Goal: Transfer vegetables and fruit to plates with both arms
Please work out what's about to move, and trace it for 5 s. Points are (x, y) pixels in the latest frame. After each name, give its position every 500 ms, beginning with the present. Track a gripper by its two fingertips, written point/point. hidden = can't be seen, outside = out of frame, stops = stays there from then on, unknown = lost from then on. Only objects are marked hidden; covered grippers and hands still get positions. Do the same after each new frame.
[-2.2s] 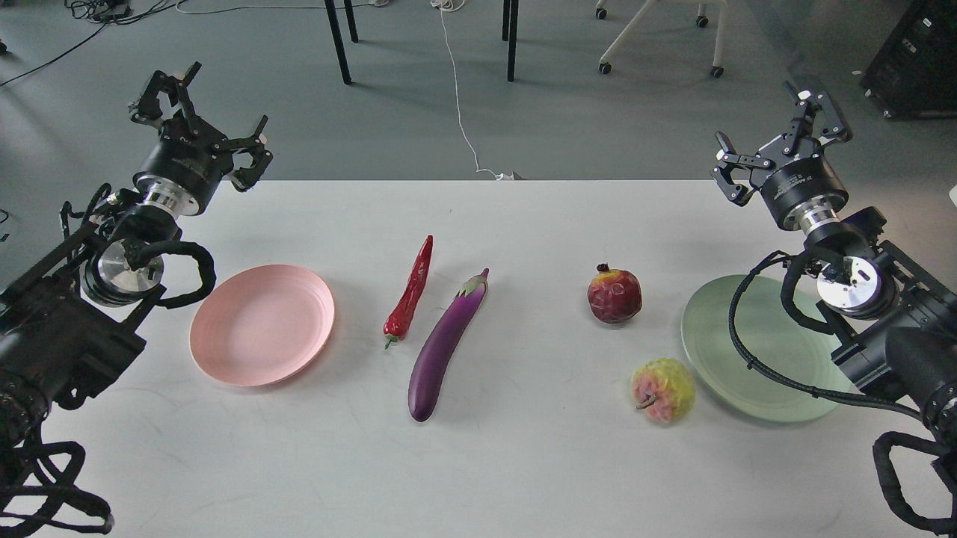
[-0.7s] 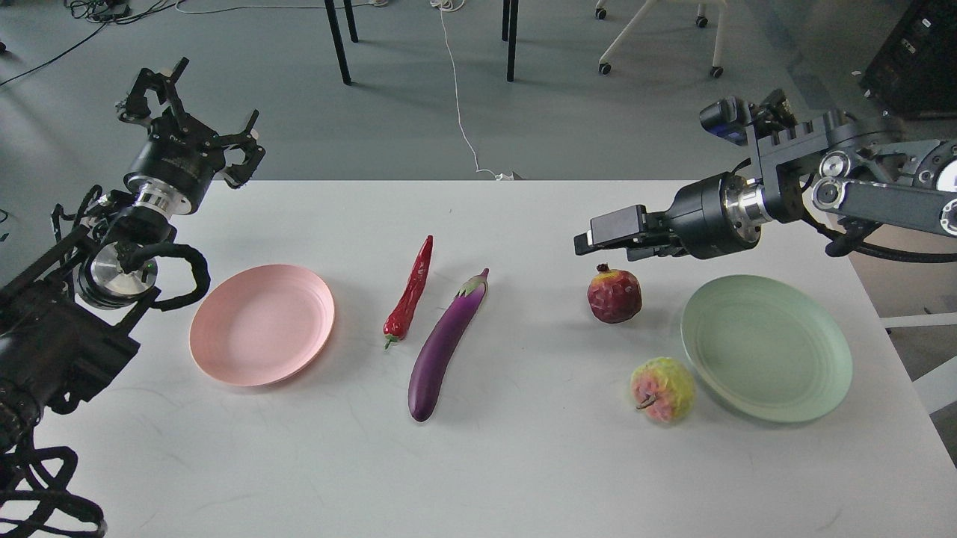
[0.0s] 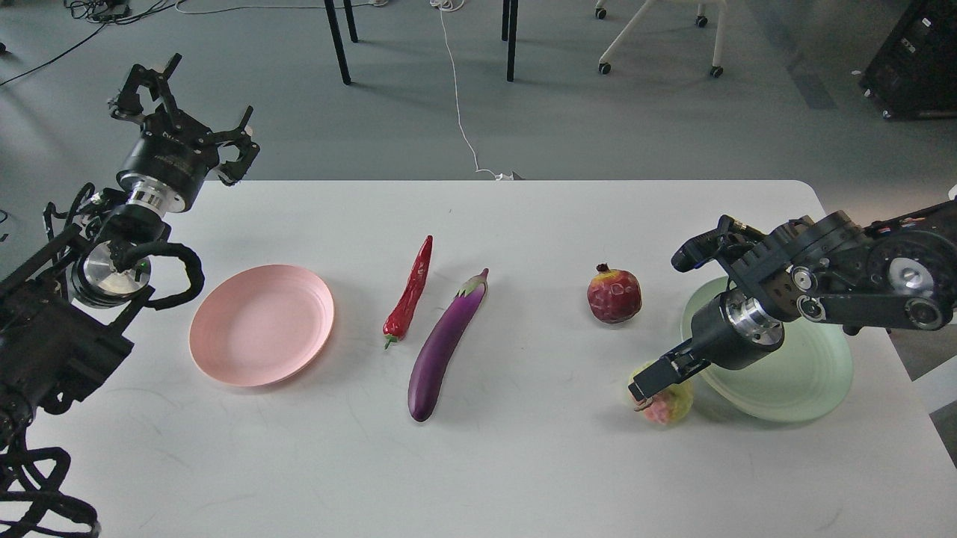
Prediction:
yellow-pink peach: (661, 393) (650, 385) (634, 350) (730, 332) (789, 339) (802, 350) stops
red pomegranate: (615, 296) (615, 296) (615, 296) (615, 296) (615, 296) (615, 296) (615, 296) (615, 295) (617, 295) (639, 284) (699, 273)
robot's left gripper: (181, 60)/(248, 106) (181, 66)/(247, 112) (166, 62)/(234, 109) (157, 59)/(226, 107) (158, 60)/(227, 108) (153, 61)/(221, 109) (152, 70)/(219, 117) (148, 71)/(216, 118) (147, 79)/(215, 126) (146, 80)/(213, 127) (132, 81)/(200, 127)
robot's right gripper: (632, 397)/(675, 373) (630, 407)/(659, 389) (621, 359)/(644, 343) (726, 333)/(753, 314) (764, 360)/(812, 327) (663, 297)/(713, 276) (582, 301)/(626, 275) (585, 305)/(628, 276) (597, 311)/(636, 285) (605, 304)/(630, 288) (696, 283)/(725, 271)

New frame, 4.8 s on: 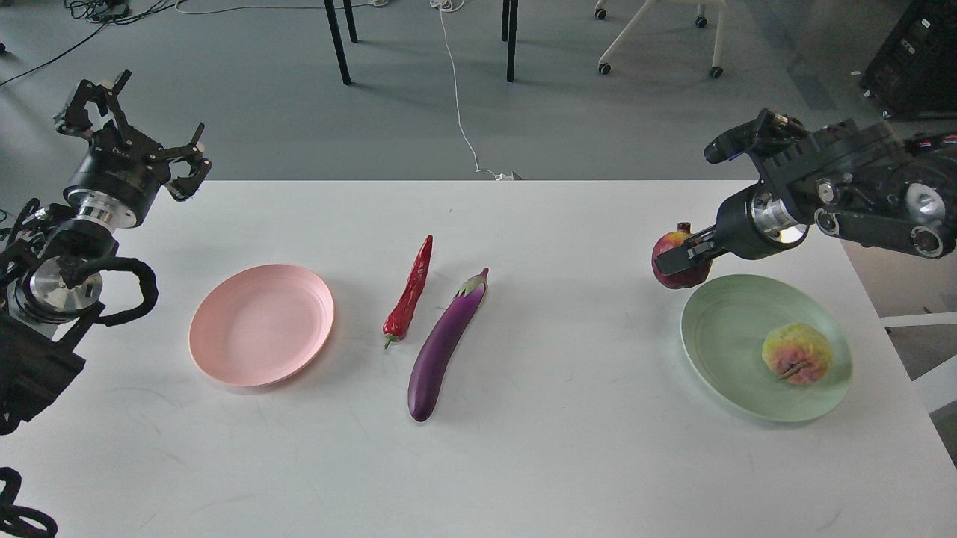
red pomegranate: (680, 259) (739, 305) (728, 306) (722, 309) (715, 311) stops
purple eggplant: (443, 345) (443, 345) (443, 345) (443, 345) (443, 345) (443, 345) (442, 345) (441, 347) (424, 321) (350, 289) (283, 309)
robot's left gripper: (129, 76)/(198, 123) (134, 82)/(202, 128) (133, 83)/(200, 130) (118, 71)/(187, 124) (182, 25)/(225, 94) (395, 123)/(372, 163) (466, 325)/(430, 296) (449, 341)/(423, 316) (445, 345)/(441, 341) (321, 281)/(315, 278) (263, 315)/(233, 302)
robot's right gripper: (662, 266)/(690, 254) (716, 311)/(756, 298) (705, 304)/(756, 291) (682, 109)/(728, 124) outside/(782, 28) (868, 10)/(797, 68) (897, 87)/(825, 132) (884, 116)/(815, 157) (879, 120)/(811, 162) (889, 120)/(821, 162) (881, 120)/(813, 162)

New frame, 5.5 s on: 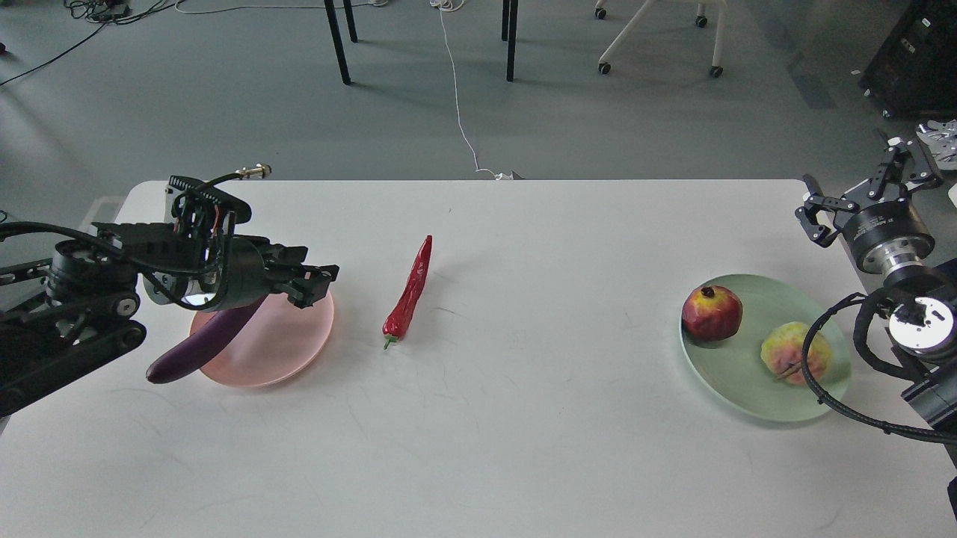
red chili pepper: (411, 294) (411, 294) (411, 294) (401, 291) (389, 288) (386, 290) (387, 289) (376, 292) (299, 303) (292, 319) (290, 326)
robot's left gripper: (321, 278)/(291, 263) (415, 291)/(393, 276) (420, 333)/(400, 316) (412, 328)/(391, 311) (400, 313)/(379, 297) (395, 316)/(373, 301) (389, 325)/(368, 310) (401, 299)/(396, 296) (294, 327)/(288, 325) (287, 347)/(262, 338) (306, 176)/(263, 197)
robot's right gripper: (877, 132)/(811, 174) (873, 133)/(807, 175) (872, 132)/(806, 173) (873, 132)/(807, 173) (870, 133)/(804, 174) (865, 132)/(800, 173) (864, 133)/(799, 174) (866, 133)/(801, 174) (851, 138)/(787, 178) (851, 139)/(787, 179) (849, 126)/(783, 166)

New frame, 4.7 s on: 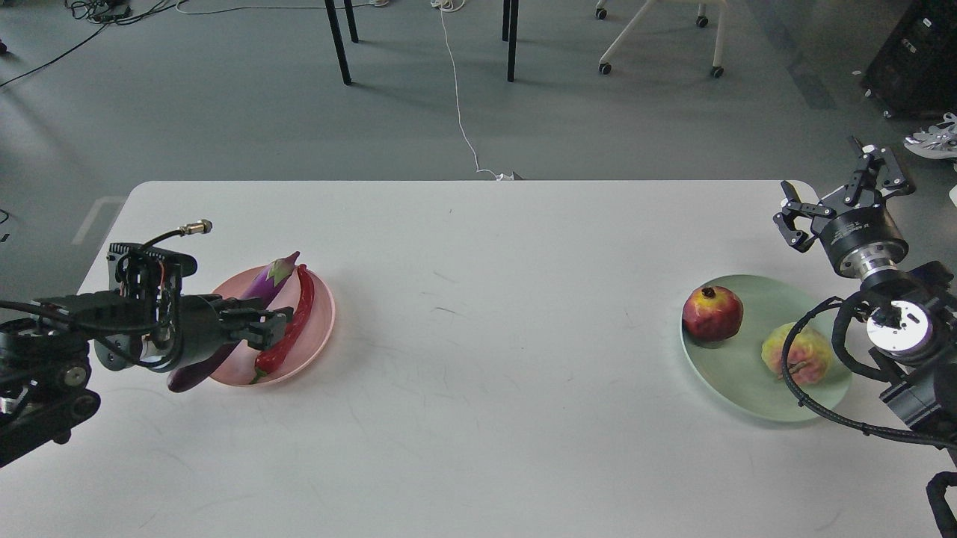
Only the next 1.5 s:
robot's left gripper: (297, 321)/(244, 306) (294, 72)/(285, 128) (188, 42)/(240, 104) (175, 82)/(239, 130)
robot's right gripper: (851, 140)/(787, 180) (878, 104)/(802, 140) (848, 99)/(775, 135) (774, 89)/(709, 129)

